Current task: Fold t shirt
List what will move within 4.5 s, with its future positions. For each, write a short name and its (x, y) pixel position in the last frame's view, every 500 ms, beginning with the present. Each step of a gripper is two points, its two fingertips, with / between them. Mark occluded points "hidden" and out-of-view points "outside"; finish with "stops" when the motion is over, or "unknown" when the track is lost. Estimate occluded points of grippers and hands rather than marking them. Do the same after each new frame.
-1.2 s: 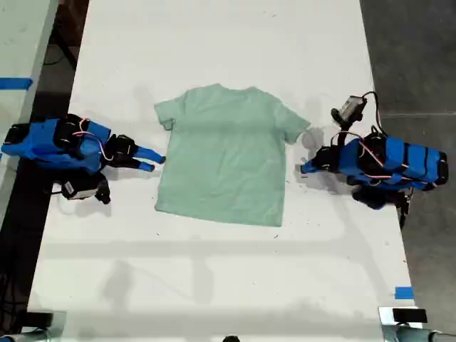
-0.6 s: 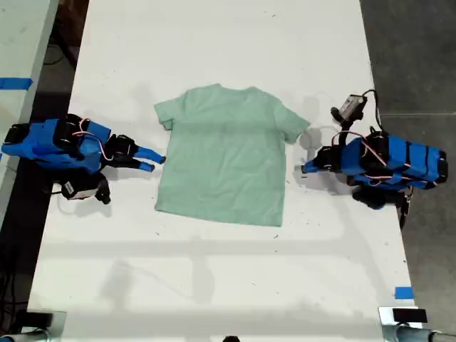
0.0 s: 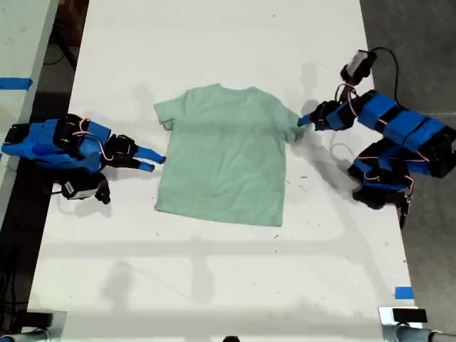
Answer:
robot's right gripper: (313, 124)/(323, 128) (310, 127)/(321, 131) (307, 124)/(309, 124) (270, 121)/(272, 121) (240, 141)/(242, 141) (282, 126)/(282, 126) (302, 142)/(302, 142) stops

